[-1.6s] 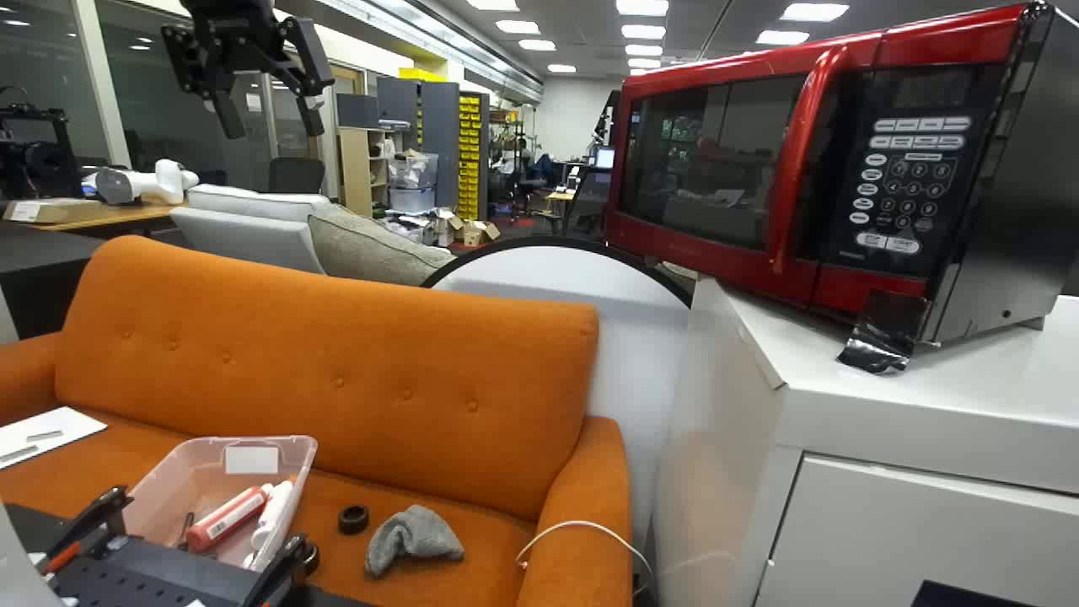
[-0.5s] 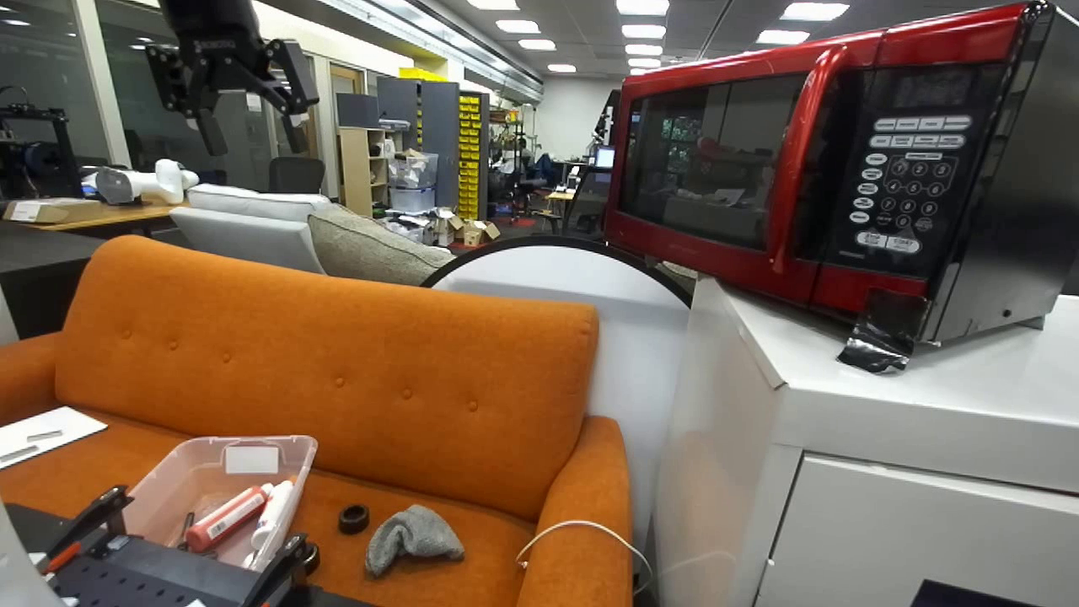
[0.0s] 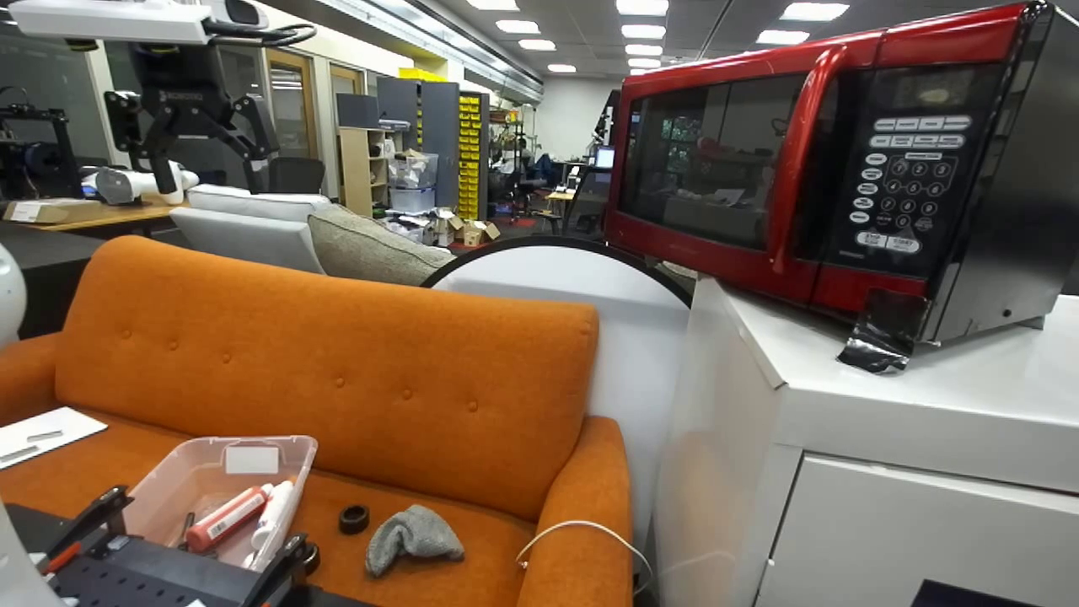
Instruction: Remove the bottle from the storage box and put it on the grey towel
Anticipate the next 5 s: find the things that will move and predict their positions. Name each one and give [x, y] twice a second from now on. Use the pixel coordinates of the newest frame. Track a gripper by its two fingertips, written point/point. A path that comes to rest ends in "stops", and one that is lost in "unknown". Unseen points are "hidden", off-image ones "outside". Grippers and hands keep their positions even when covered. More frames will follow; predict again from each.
gripper: [258, 191]/[177, 191] [258, 191]/[178, 191] [252, 213]/[179, 217] [250, 253]/[183, 259] [250, 249]/[183, 254] [254, 266]/[189, 273] [253, 309]/[193, 312] [253, 311]/[195, 314] [254, 325]/[198, 326] [266, 386]/[216, 385] [265, 394]/[217, 392]

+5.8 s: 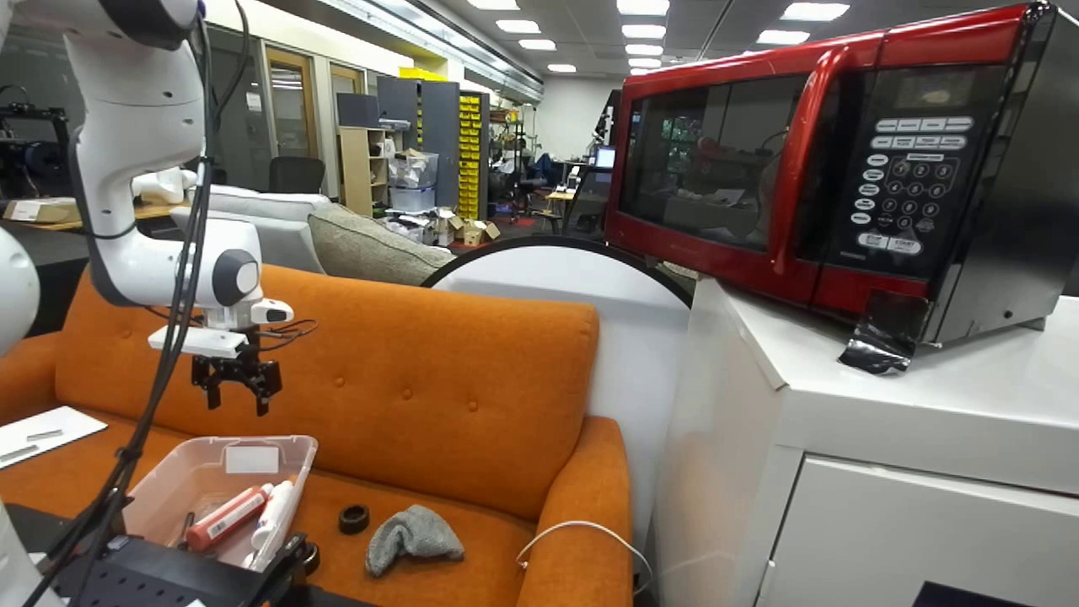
gripper: [263, 410]/[218, 404] [266, 440]/[223, 433] [266, 439]/[224, 432] [244, 457]/[200, 450] [245, 469]/[201, 463] [244, 472]/[200, 465] [237, 504]/[191, 498] [246, 512]/[201, 507] [244, 516]/[209, 512] stops

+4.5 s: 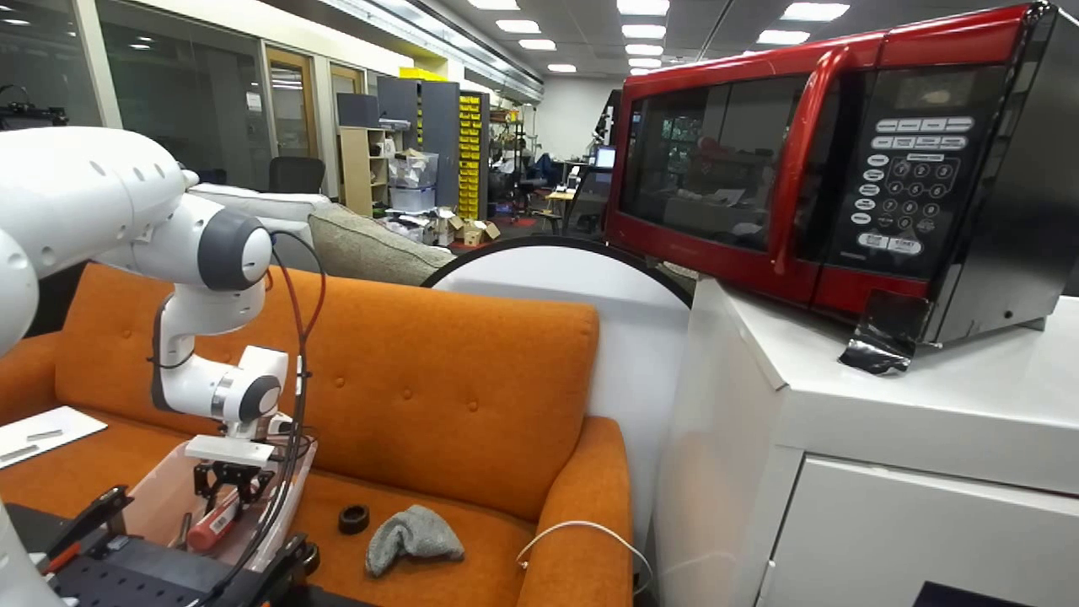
red bottle with white cap: [219, 518] [219, 518] [217, 502] [218, 484] [254, 467] [289, 450] [329, 452] [340, 473] [351, 481] stops
gripper: [239, 514]/[213, 511] [238, 514]/[213, 511] [233, 506]/[207, 504] [236, 484]/[210, 482] [272, 458]/[249, 457] [297, 449]/[277, 449] [327, 455]/[314, 451] [338, 478]/[331, 470] [348, 486]/[342, 476] [340, 489]/[334, 477] [339, 489]/[334, 476]

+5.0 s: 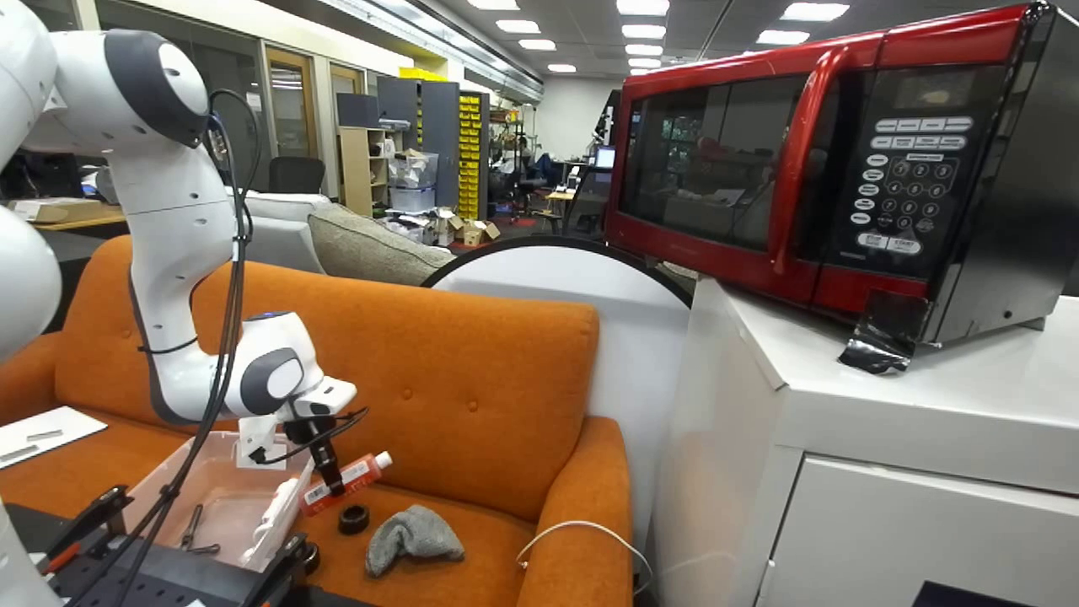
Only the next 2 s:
red bottle with white cap: [346, 482] [387, 485] [419, 494] [426, 512] [432, 524]
gripper: [339, 489]/[334, 476] [373, 483]/[371, 469] [411, 501]/[411, 486] [420, 513]/[421, 498] [422, 512]/[426, 489]

